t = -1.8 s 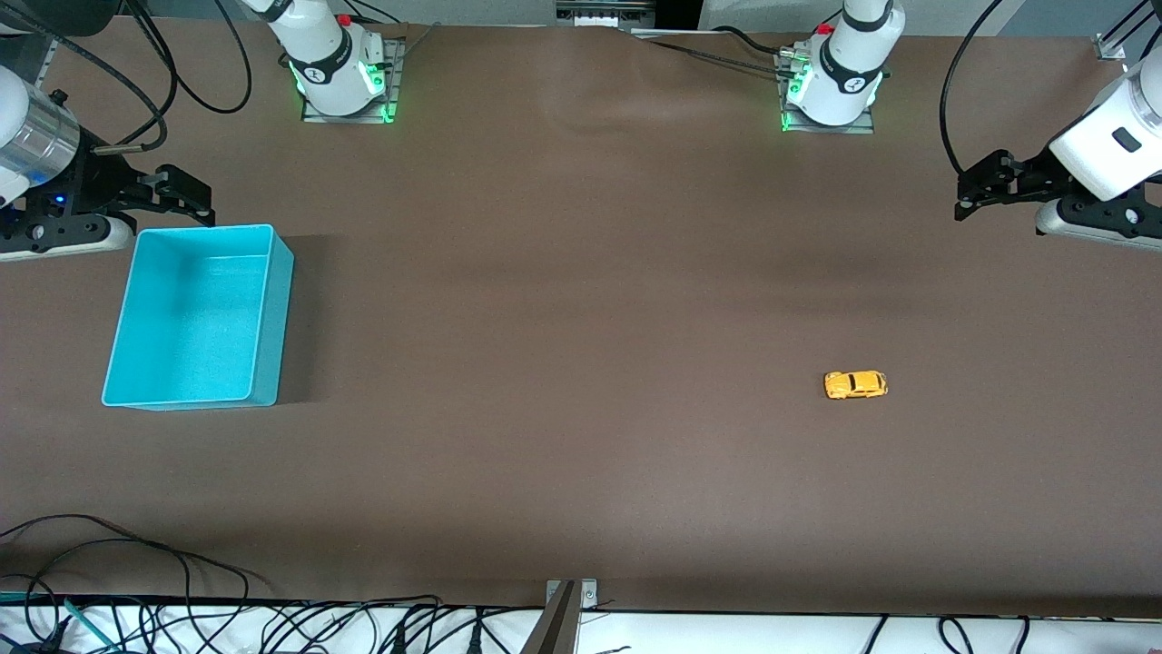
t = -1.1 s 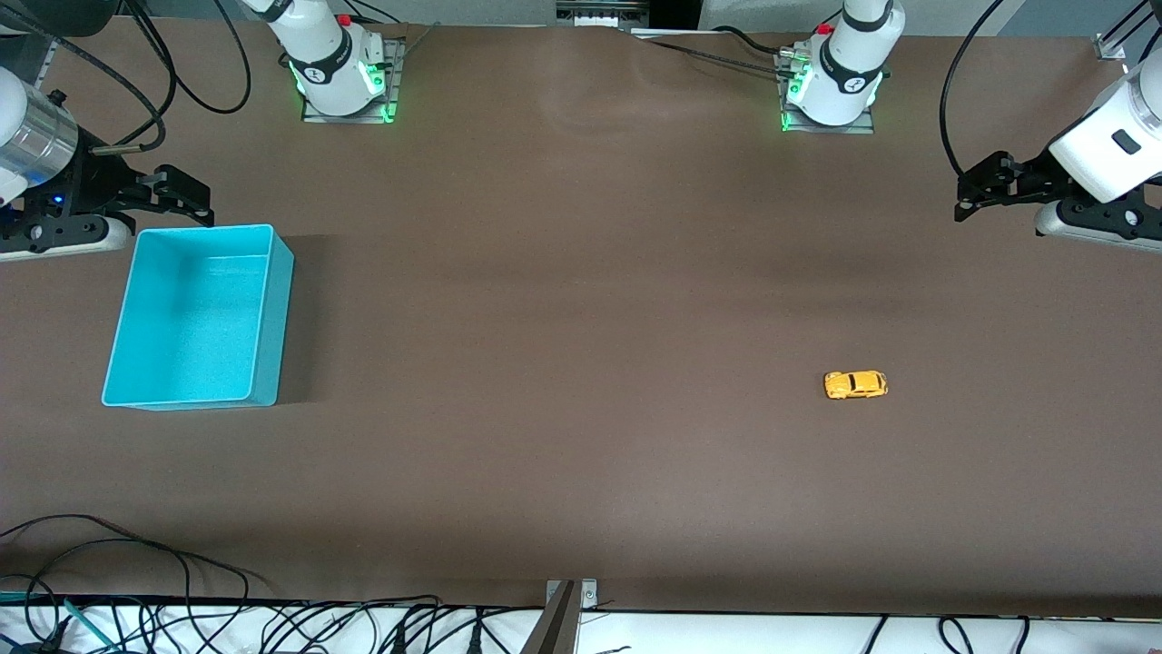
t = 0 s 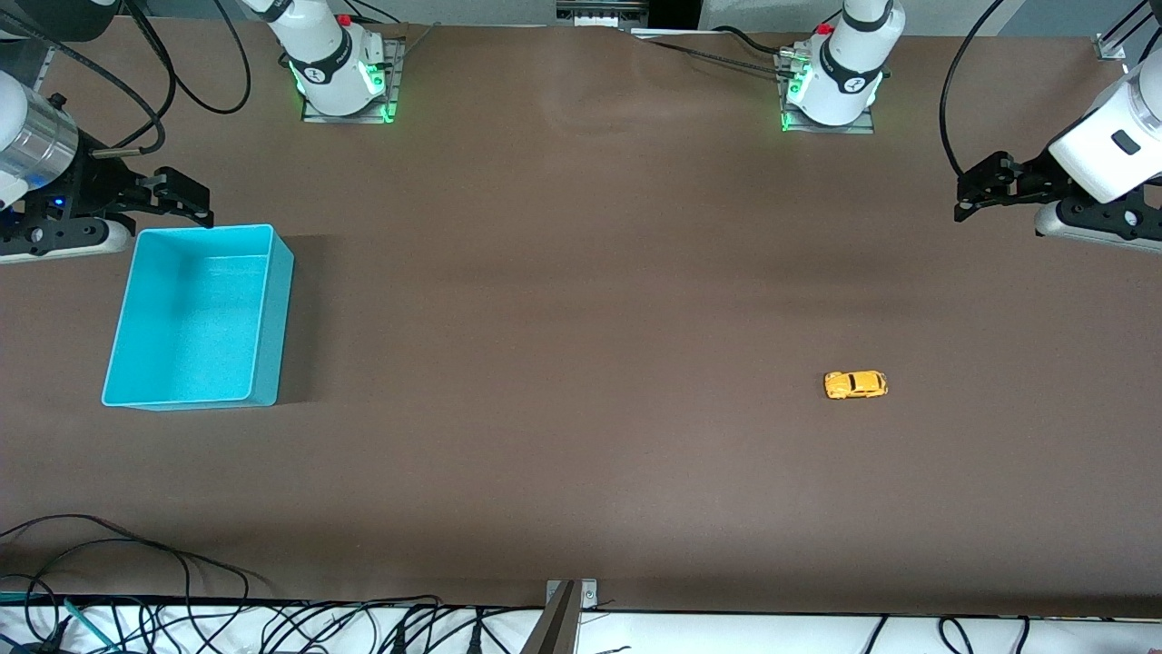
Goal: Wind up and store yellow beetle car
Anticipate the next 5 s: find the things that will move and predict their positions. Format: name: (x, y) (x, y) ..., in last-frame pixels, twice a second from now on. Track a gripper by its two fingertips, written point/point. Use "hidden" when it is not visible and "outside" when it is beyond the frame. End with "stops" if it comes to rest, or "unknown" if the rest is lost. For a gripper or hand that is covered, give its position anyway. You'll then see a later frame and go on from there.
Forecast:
robot's left gripper: (960, 214)/(1034, 227) (959, 217)/(1031, 230) (958, 218)/(1030, 231) (958, 218)/(1030, 231) (957, 218)/(1030, 232) (957, 218)/(1030, 232) (957, 218)/(1030, 232) (957, 219)/(1029, 232) (943, 227)/(1011, 249) (938, 269)/(989, 311) (894, 332)/(919, 382)

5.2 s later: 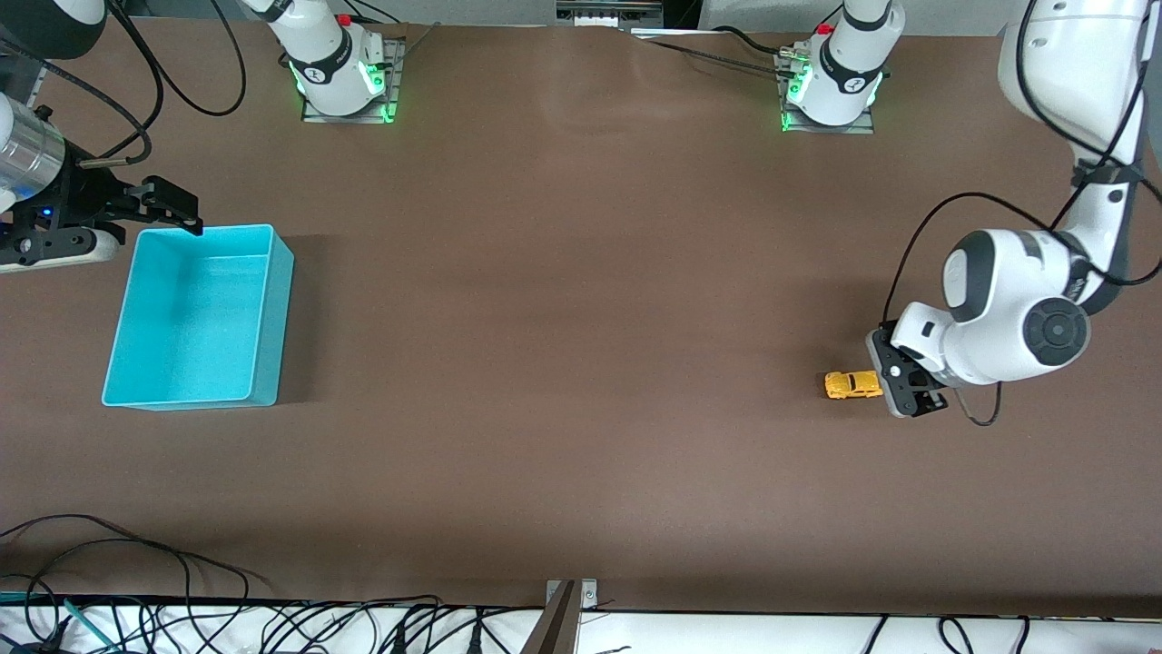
yellow beetle toy car: (855, 385) (855, 385) (854, 385) (853, 385) (860, 384) (876, 385) (917, 387) (948, 387) (941, 387) (766, 382) (563, 377)
robot's left gripper: (878, 346)/(896, 396) (864, 354)/(874, 401) (859, 365)/(865, 402) (857, 373)/(860, 395) (859, 373)/(859, 395) (879, 375)/(880, 396) (922, 376)/(926, 398) (952, 376)/(956, 398) (950, 373)/(953, 400) (938, 365)/(940, 414) (926, 357)/(927, 410)
robot's right gripper: (125, 237)/(195, 228) (121, 237)/(191, 228) (121, 237)/(191, 228) (120, 235)/(190, 226) (119, 231)/(189, 222) (116, 227)/(187, 218) (117, 226)/(188, 217) (117, 226)/(188, 217) (117, 226)/(188, 217) (103, 227)/(174, 218) (102, 227)/(173, 218)

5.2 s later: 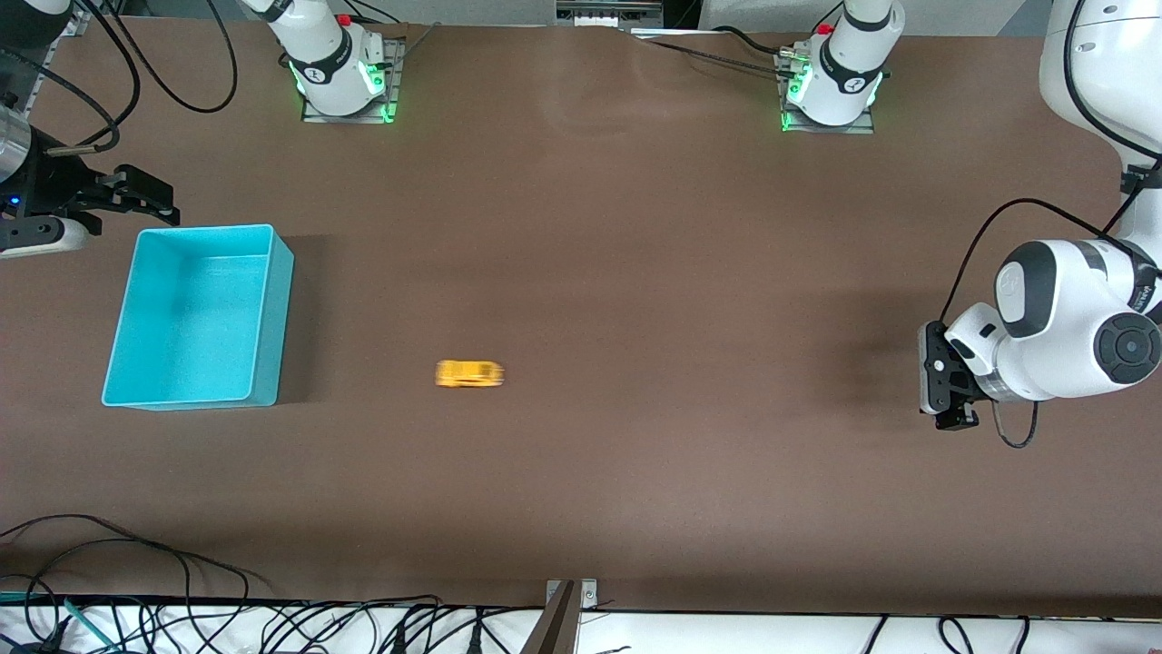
yellow beetle toy car: (468, 374) (371, 371) (318, 369) (318, 369) (318, 369) (318, 369) (318, 369) (318, 369) (315, 367) (294, 349) (228, 303)
robot's left gripper: (923, 356)/(925, 409) (921, 353)/(925, 406) (916, 347)/(929, 401) (900, 301)/(934, 356) (928, 255)/(987, 302) (986, 233)/(1052, 271) (958, 232)/(1025, 260) (942, 225)/(1011, 245) (944, 220)/(1012, 240) (950, 224)/(1020, 243) (976, 213)/(1050, 232)
robot's right gripper: (102, 227)/(173, 218) (103, 228)/(174, 219) (106, 230)/(176, 221) (133, 262)/(200, 252) (194, 311)/(253, 286) (238, 353)/(273, 307) (291, 385)/(311, 337) (308, 392)/(322, 347) (319, 382)/(328, 350) (295, 362)/(301, 336) (242, 310)/(245, 281)

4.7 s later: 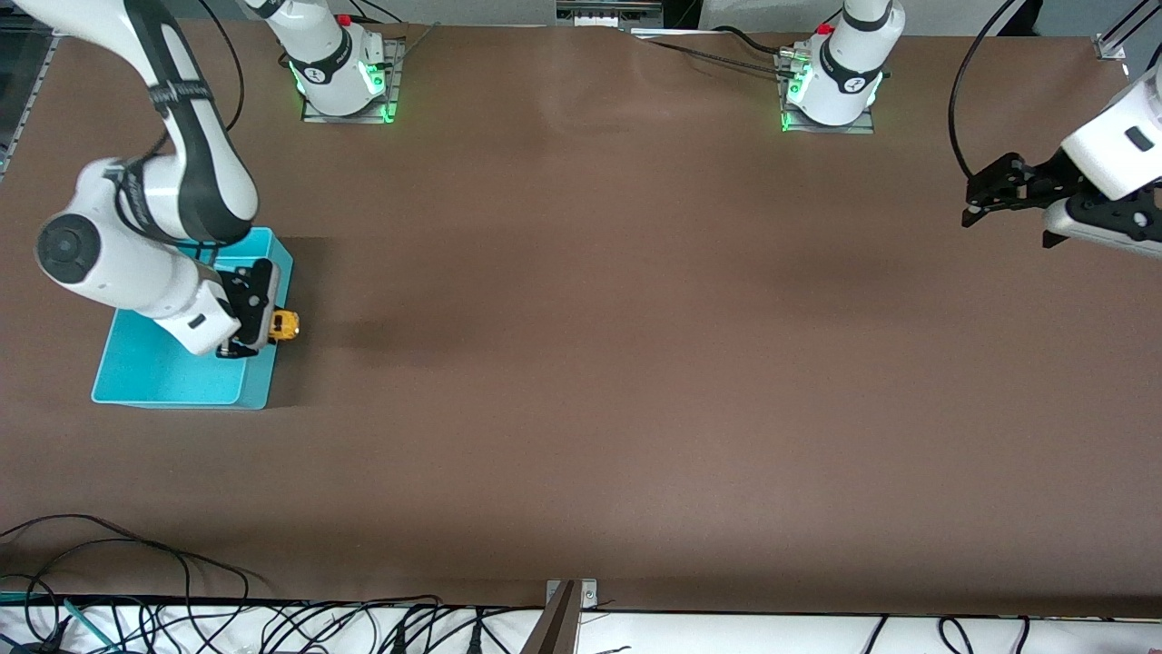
yellow beetle toy car: (267, 327) (191, 280) (163, 285) (181, 295) (193, 293) (201, 290) stops
robot's right gripper: (268, 338)/(274, 310) (197, 295)/(198, 265) (173, 300)/(169, 273) (196, 311)/(189, 288) (200, 301)/(191, 281) (214, 296)/(206, 276) (202, 290)/(189, 251) (172, 289)/(169, 240) (158, 299)/(181, 245) (121, 272)/(180, 235) (140, 242)/(208, 223)

